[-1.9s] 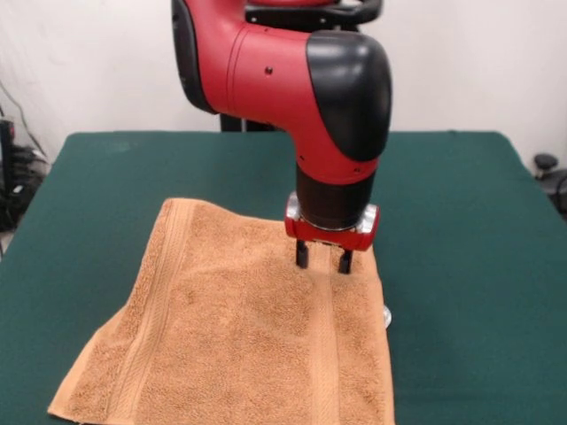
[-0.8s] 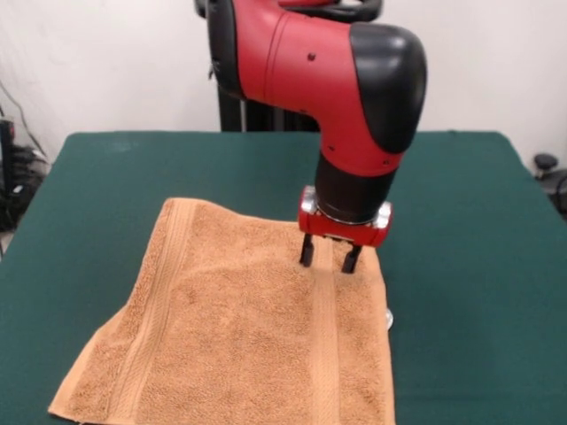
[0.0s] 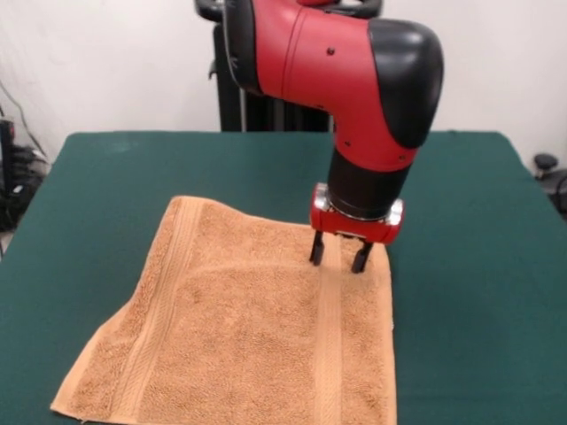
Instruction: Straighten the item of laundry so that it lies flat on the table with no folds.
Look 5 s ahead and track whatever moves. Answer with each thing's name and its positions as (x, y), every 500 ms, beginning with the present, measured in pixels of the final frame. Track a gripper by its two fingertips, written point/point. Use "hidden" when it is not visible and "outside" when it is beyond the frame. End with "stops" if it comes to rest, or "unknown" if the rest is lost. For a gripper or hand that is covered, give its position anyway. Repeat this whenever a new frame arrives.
orange towel: (251, 328) (263, 321) (263, 321) (263, 321) (261, 321) (262, 321) (264, 321) (265, 321) (265, 321) (266, 319) (273, 311)
gripper: (350, 274)/(319, 267) (378, 273)/(347, 266) (427, 272)/(396, 262) (442, 271)/(411, 260) (411, 278)/(381, 265) (408, 278)/(378, 266) (395, 276)/(395, 276) (395, 276)/(395, 276) (395, 276)/(395, 276) (398, 271)/(398, 271) (391, 252)/(391, 252)

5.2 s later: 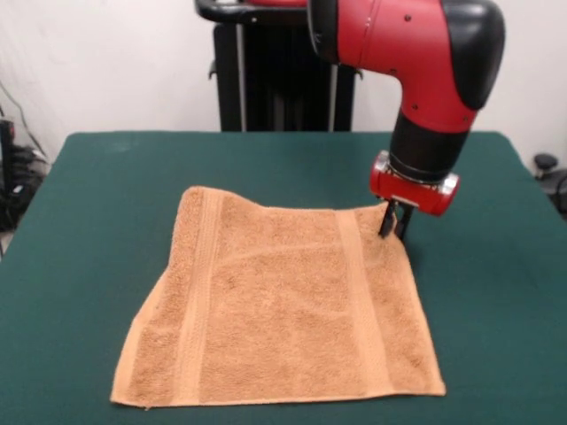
orange towel: (277, 305) (286, 300) (295, 295) stops
gripper: (390, 243)/(390, 243) (389, 234)/(389, 234) (416, 233)/(389, 223) (458, 229)/(430, 219) (466, 228)/(438, 217) (459, 226)/(432, 215) (449, 203)/(423, 192) (451, 127)/(424, 116) (444, 120)/(416, 108) (408, 155)/(381, 142) (371, 224)/(347, 211)

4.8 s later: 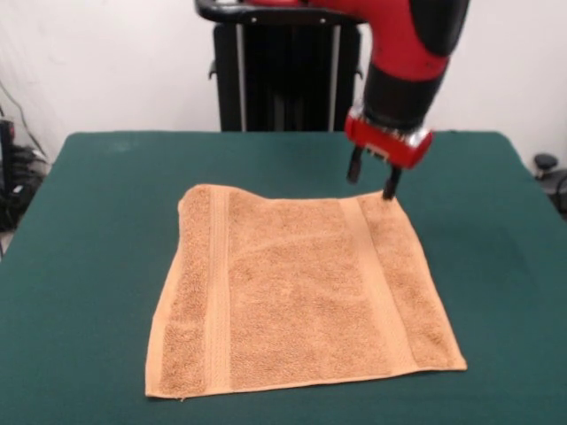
gripper: (380, 201)/(355, 187) (371, 227)/(347, 214) (371, 228)/(347, 215) (372, 228)/(348, 215) (373, 228)/(348, 214) (373, 228)/(349, 213) (373, 228)/(350, 211) (374, 228)/(353, 209) (374, 226)/(356, 205) (378, 225)/(364, 200) (380, 225)/(370, 198)

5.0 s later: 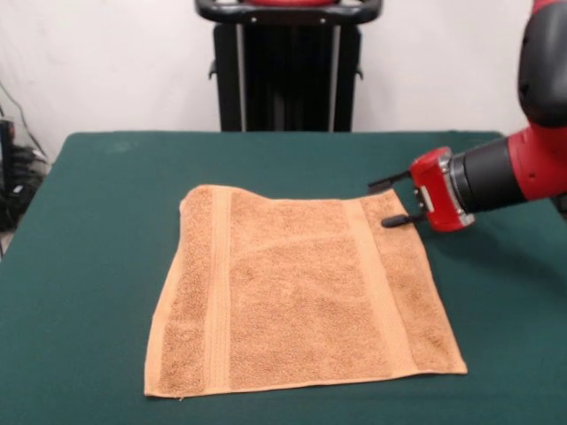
orange towel: (299, 294) (299, 294) (299, 295) (300, 295) (300, 296) (300, 296) (301, 296) (302, 296) (308, 298) (334, 303) (369, 304)
gripper: (380, 225)/(370, 198) (380, 225)/(369, 198) (378, 226)/(363, 201) (379, 227)/(364, 203) (379, 232)/(363, 211) (382, 233)/(363, 216) (386, 233)/(364, 220) (393, 230)/(370, 221) (402, 225)/(378, 221) (482, 238)/(457, 241) outside

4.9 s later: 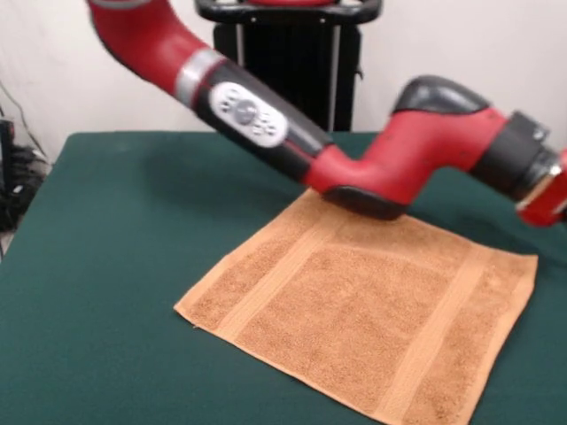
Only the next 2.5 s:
gripper: outside outside/(562, 177) (528, 148)/(500, 144) (444, 143)/(420, 132) (414, 155)/(390, 142) (409, 167)/(385, 153)

